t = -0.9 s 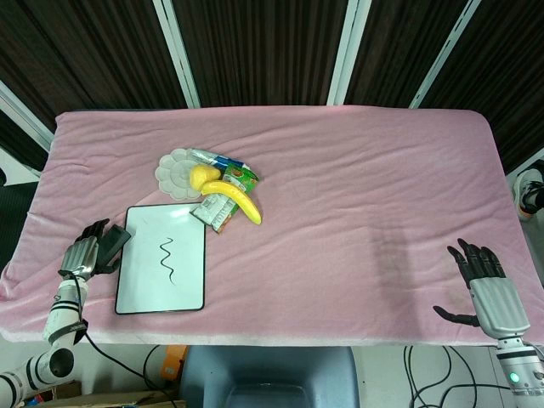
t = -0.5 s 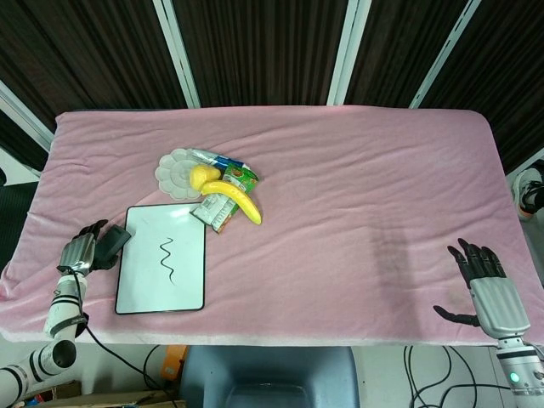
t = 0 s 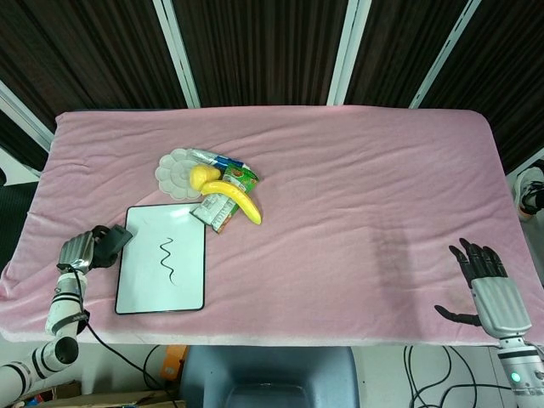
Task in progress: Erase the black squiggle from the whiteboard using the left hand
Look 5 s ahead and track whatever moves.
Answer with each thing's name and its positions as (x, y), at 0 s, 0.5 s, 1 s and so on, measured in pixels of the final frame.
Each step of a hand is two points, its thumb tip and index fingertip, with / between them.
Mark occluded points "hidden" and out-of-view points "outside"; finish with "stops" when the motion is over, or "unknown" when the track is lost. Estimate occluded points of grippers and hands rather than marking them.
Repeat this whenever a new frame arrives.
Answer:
dark grey whiteboard eraser: (112, 244) (144, 250) (154, 253) (152, 244) (159, 245) (166, 261) (168, 280) (144, 271) (115, 254) (98, 246) (99, 249)
left robot hand: (116, 254)/(109, 229) (146, 262)/(142, 235) (156, 265)/(154, 238) (155, 255)/(151, 229) (161, 257)/(157, 230) (167, 273)/(166, 245) (168, 293)/(169, 264) (145, 285)/(145, 255) (116, 266)/(113, 235) (102, 257)/(98, 222) (107, 263)/(101, 223)

